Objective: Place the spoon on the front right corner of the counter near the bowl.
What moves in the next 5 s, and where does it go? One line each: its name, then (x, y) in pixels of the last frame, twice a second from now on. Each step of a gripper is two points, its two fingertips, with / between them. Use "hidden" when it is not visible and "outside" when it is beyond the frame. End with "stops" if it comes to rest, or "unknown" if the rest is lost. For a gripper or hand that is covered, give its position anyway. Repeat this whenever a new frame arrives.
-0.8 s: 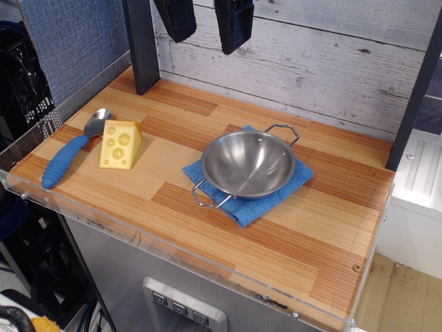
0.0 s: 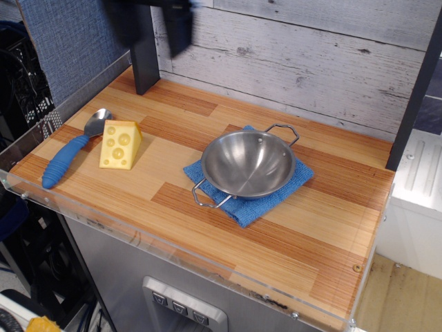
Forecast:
blue-handled spoon: (75, 147) (75, 147) (75, 147) (75, 147) (75, 147) (79, 148) (79, 149) (109, 122) (138, 96) (250, 140) (281, 171)
black robot gripper: (130, 44)/(177, 53) (83, 77)/(127, 86) (35, 111)/(78, 119) (34, 132)/(75, 142) (35, 167)/(73, 180) (50, 168)/(72, 178) (54, 169)/(73, 177) (79, 150)/(100, 158) (104, 131)/(127, 140) (206, 175)/(237, 188) (239, 203)/(270, 219)

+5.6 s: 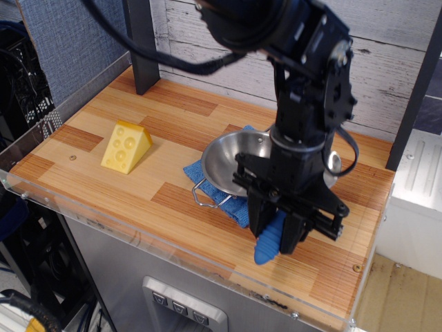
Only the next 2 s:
blue-handled spoon: (297, 207) (300, 222) (300, 241) stops
black robot gripper: (258, 236)/(287, 252) (263, 250)/(292, 266) (266, 266)/(293, 282) (262, 262)/(303, 289) (261, 242)/(314, 276)

